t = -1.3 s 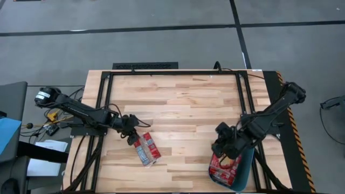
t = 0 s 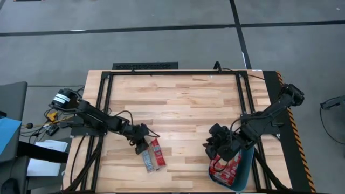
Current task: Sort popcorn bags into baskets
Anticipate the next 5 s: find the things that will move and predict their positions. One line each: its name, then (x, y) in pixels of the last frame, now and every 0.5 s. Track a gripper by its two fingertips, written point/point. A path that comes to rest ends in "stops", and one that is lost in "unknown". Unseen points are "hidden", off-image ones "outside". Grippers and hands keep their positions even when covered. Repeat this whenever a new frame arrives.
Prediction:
red popcorn bag: (153, 155) (154, 150) (155, 146) (157, 141) (162, 138) (172, 137) (191, 139) (210, 141) (219, 143) (222, 146) (226, 149)
robot's left gripper: (146, 145)/(146, 145) (153, 137)/(153, 137) (154, 134)/(154, 134) (153, 133)/(153, 133) (154, 129)/(154, 129) (154, 125)/(155, 129) (154, 117)/(154, 122) (153, 112)/(154, 117) (153, 109)/(154, 114) stops
robot's right gripper: (203, 146)/(207, 141) (184, 143)/(188, 137) (165, 141)/(167, 134) (159, 140)/(161, 133) (159, 138)/(159, 137) (176, 133)/(176, 132) (210, 130)/(210, 129) (221, 133)/(221, 133) (224, 145)/(224, 144) (228, 148)/(228, 146) (232, 151)/(232, 148)

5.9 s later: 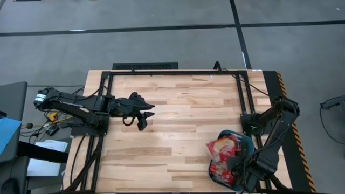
robot's left gripper: (153, 107)/(155, 112) (166, 116)/(167, 121) (195, 127)/(195, 127) (210, 138)/(210, 138) (210, 152)/(210, 152) (208, 160)/(208, 160) (202, 165)/(202, 165) (201, 166)/(201, 166) (202, 163)/(202, 163) (206, 154)/(206, 154) (208, 154)/(208, 154)
robot's right gripper: (236, 167)/(235, 158) (237, 167)/(238, 158) (236, 164)/(237, 159) (235, 163)/(236, 161) (231, 159)/(232, 158) (219, 145)/(220, 145) (221, 152)/(221, 151) (224, 164)/(224, 163) (223, 170)/(223, 169) (238, 152)/(239, 151) (243, 145)/(243, 145)

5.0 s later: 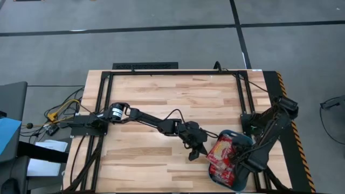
robot's left gripper: (208, 154)/(208, 154) (207, 159)/(207, 159) (207, 159)/(207, 159) (207, 156)/(207, 156) (207, 163)/(207, 163) (207, 152)/(207, 152) (210, 146)/(210, 146) (208, 150)/(208, 150) (212, 148)/(212, 148) (211, 166)/(211, 166) (208, 170)/(208, 170)
robot's right gripper: (243, 145)/(243, 145) (235, 153)/(236, 153) (236, 159)/(236, 158) (235, 157)/(235, 156) (234, 156)/(234, 156) (232, 158)/(232, 157) (232, 153)/(232, 152) (227, 151)/(227, 151) (225, 154)/(226, 154) (226, 158)/(226, 157) (226, 169)/(227, 168)

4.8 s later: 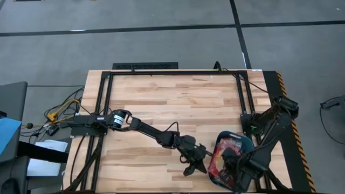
robot's left gripper: (207, 173)/(207, 173) (209, 162)/(209, 162) (211, 157)/(211, 157) (211, 158)/(211, 158) (211, 160)/(211, 160) (211, 163)/(211, 163) (212, 164)/(212, 164) (210, 152)/(210, 152) (211, 165)/(211, 165) (204, 167)/(204, 167) (202, 154)/(202, 154)
robot's right gripper: (226, 166)/(226, 165) (227, 168)/(227, 167) (225, 169)/(226, 168) (242, 173)/(243, 173) (242, 163)/(243, 162) (238, 156)/(238, 155) (240, 158)/(240, 157) (241, 158)/(241, 158) (226, 154)/(227, 154) (215, 157)/(216, 157) (227, 168)/(228, 167)

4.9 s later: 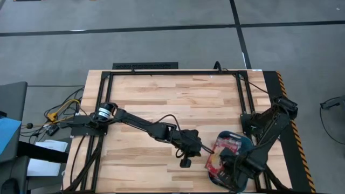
robot's left gripper: (201, 156)/(201, 156) (205, 150)/(205, 150) (205, 153)/(205, 153) (198, 161)/(198, 161) (169, 136)/(169, 136) (139, 119)/(139, 119) (134, 116)/(134, 116) (136, 115)/(136, 115) (140, 122)/(140, 122) (141, 124)/(141, 124) (105, 129)/(105, 129)
robot's right gripper: (225, 167)/(226, 166) (230, 168)/(230, 168) (232, 168)/(232, 167) (228, 166)/(228, 165) (219, 116)/(220, 115) (217, 99)/(219, 98) (194, 109)/(193, 108) (219, 96)/(219, 95) (219, 99)/(220, 98) (219, 99)/(219, 98) (222, 100)/(222, 99)

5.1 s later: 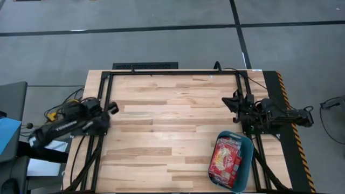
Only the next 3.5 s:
robot's left gripper: (106, 127)/(106, 127) (132, 106)/(132, 106) (132, 98)/(132, 98) stops
robot's right gripper: (223, 99)/(223, 97) (219, 102)/(219, 100) (216, 106)/(216, 104) stops

